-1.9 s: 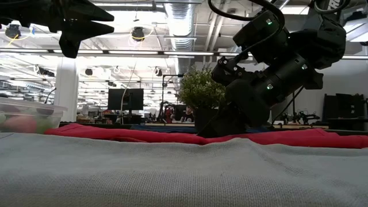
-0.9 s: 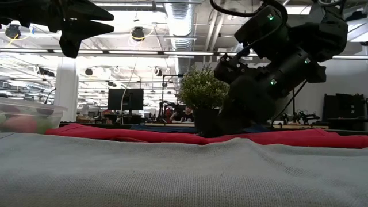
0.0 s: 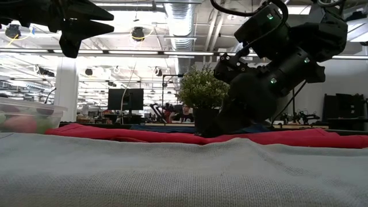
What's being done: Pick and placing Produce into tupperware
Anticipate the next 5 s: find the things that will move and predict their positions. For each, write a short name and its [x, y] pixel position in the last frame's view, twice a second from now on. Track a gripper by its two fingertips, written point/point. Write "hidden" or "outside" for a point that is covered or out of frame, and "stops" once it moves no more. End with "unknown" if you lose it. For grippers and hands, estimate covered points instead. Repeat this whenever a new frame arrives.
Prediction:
red cloth: [208, 137] [207, 137] [206, 137] [206, 137] [205, 137] [204, 137] [204, 137] [203, 137] [200, 137] [202, 137] [204, 137]
robot's right gripper: [202, 137]/[203, 137] [199, 134]/[200, 134] [196, 133]/[199, 133] [199, 136]/[201, 136] [200, 137]/[201, 137] [201, 138]/[201, 138] [199, 137]/[201, 137] [195, 131]/[197, 132] [184, 144]/[187, 143] [190, 144]/[192, 143] [191, 139]/[192, 138]

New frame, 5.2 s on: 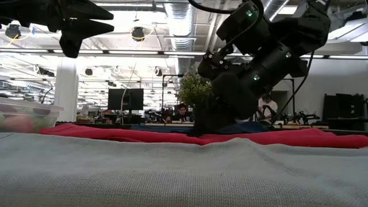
blackberry: [190, 134] [187, 122] [182, 92] [171, 38] [163, 3] [164, 3] [166, 3] [168, 10] [170, 12] stops
robot's left gripper: [114, 27]/[114, 18] [115, 27]/[114, 18] [114, 26]/[113, 16] [119, 51]/[119, 43] [140, 51]/[138, 43] [188, 31]/[188, 24] [186, 34]/[187, 31] stops
robot's right gripper: [189, 136]/[190, 136] [188, 135]/[188, 134] [180, 93]/[181, 94] [169, 36]/[169, 40] outside/[161, 1] outside outside [166, 5]/[166, 10] [168, 11]/[167, 16] [169, 14]/[169, 19] [170, 15]/[169, 20]

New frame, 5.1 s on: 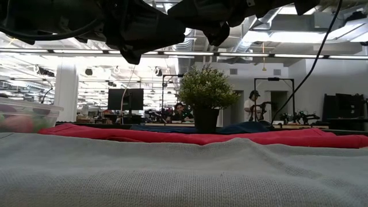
blackberry: [171, 13] [172, 11] [171, 9] [171, 7] hidden [194, 139] stops
robot's left gripper: [185, 36]/[186, 29] [185, 35]/[186, 28] [185, 34]/[186, 27] [185, 34]/[186, 27] [185, 40]/[185, 33] [179, 86]/[181, 82] [176, 98]/[177, 94] [179, 108]/[181, 105] [188, 108]/[189, 103] [194, 140]/[195, 143] [193, 140]/[194, 143]
robot's right gripper: [170, 15]/[169, 20] [170, 11]/[169, 20] [169, 7]/[168, 16] [169, 7]/[168, 17] [174, 21]/[172, 29] [201, 25]/[199, 31] [258, 73]/[252, 80] [280, 61]/[268, 73] [279, 59]/[267, 71] [281, 57]/[268, 70] [282, 56]/[269, 69]

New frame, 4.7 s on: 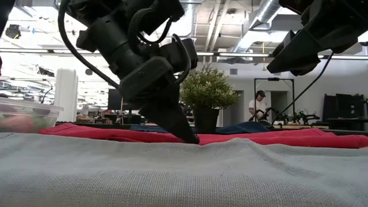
blackberry: [194, 139] [195, 139] [199, 139] [205, 139] [206, 139] hidden hidden hidden [218, 140] [207, 140] [210, 140]
red cloth: [204, 137] [204, 137] [207, 137] [212, 137] [213, 137] [217, 137] [219, 137] [216, 137] [210, 137] [198, 137] [196, 137]
robot's left gripper: [193, 140]/[194, 143] [196, 138]/[197, 140] [198, 138]/[198, 138] [196, 140]/[196, 140] [204, 131]/[206, 132] [210, 144]/[214, 146] [218, 144]/[219, 145] [219, 145]/[220, 145] [204, 151]/[204, 151] [211, 120]/[211, 120] [213, 125]/[217, 126]

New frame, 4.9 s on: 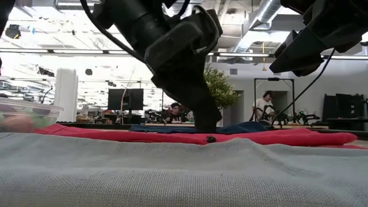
blackberry: [210, 140] hidden hidden hidden [221, 140] [221, 140] [221, 140] [221, 140] [221, 140] hidden hidden
red cloth: [196, 137] [196, 137] [196, 137] [199, 137] [201, 137] [201, 137] [201, 137] [201, 137] [201, 137] [207, 137] [208, 137]
robot's left gripper: [213, 121]/[217, 122] [212, 134]/[214, 136] [214, 140]/[217, 142] [216, 141]/[216, 141] [214, 140]/[214, 140] [219, 125]/[219, 125] [220, 126]/[224, 129] [222, 129]/[225, 131] [222, 132]/[225, 134] [221, 144]/[225, 147] [225, 147]/[228, 149]

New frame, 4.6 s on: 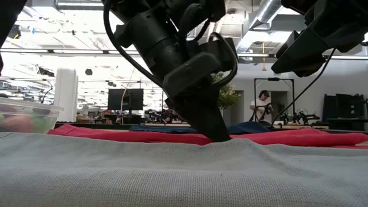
blackberry: hidden hidden hidden hidden hidden hidden hidden [239, 132] [200, 118] [154, 47] [119, 42]
robot's left gripper: [225, 147]/[228, 150] [226, 145]/[229, 147] [233, 140]/[237, 141] [237, 137]/[240, 138] [234, 140]/[237, 140] [236, 148]/[240, 149] [238, 148]/[239, 149] [234, 137]/[234, 137] [195, 126]/[194, 127] [165, 38]/[163, 36] [71, 49]/[68, 47]

